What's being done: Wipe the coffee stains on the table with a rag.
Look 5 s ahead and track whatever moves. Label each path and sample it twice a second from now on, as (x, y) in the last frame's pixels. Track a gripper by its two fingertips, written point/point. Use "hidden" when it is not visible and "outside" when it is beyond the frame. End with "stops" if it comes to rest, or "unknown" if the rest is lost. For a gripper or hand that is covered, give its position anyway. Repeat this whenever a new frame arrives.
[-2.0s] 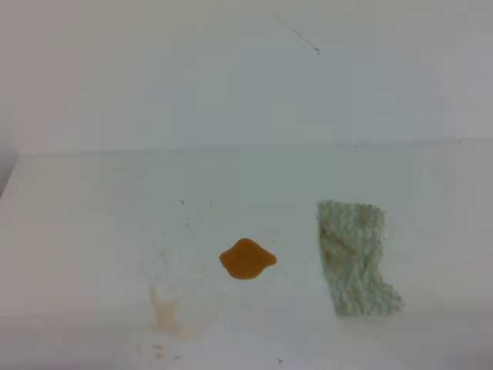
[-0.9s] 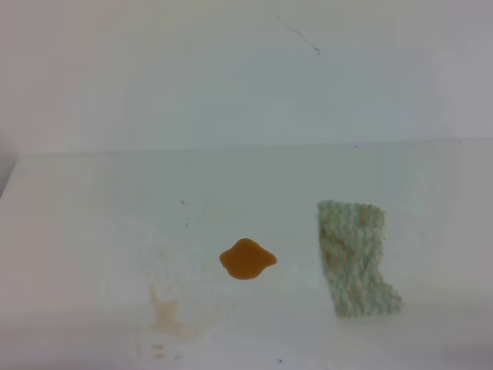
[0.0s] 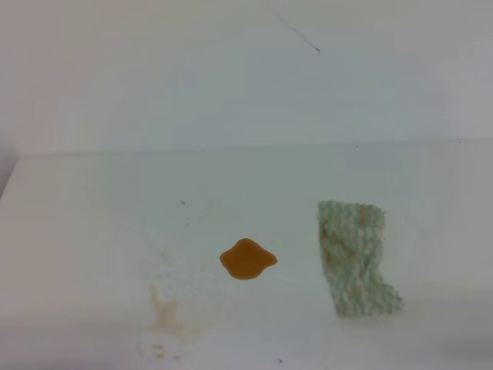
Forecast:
green patterned rag: (355, 261) (355, 261) (355, 261) (355, 261) (355, 261) (355, 261) (355, 261) (356, 260) (354, 259) (322, 267) (273, 260)
robot's right gripper: outside outside outside outside outside (405, 194)/(418, 184) (360, 212)/(388, 189) (351, 239)/(379, 216) (357, 243)/(367, 233) (303, 238)/(307, 234) (250, 239)/(254, 236)

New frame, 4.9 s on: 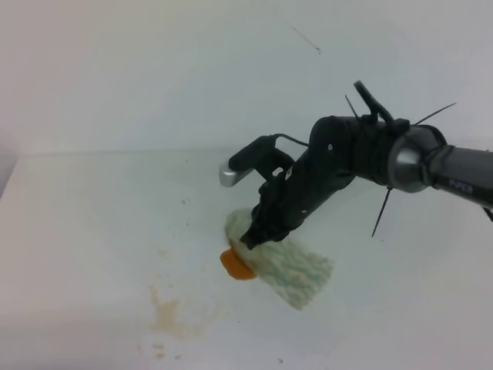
green patterned rag: (277, 257) (254, 269) (243, 272) (228, 279) (258, 266) (308, 257) (340, 248) (348, 246) stops
robot's right gripper: (258, 234)/(261, 230) (223, 262)/(227, 259) (212, 251)/(216, 248) (198, 260)/(202, 256) (261, 236)/(265, 233) (321, 218)/(325, 215) (352, 212)/(356, 209) (343, 205)/(354, 196) (332, 184)/(369, 154) (389, 83)/(398, 76) outside

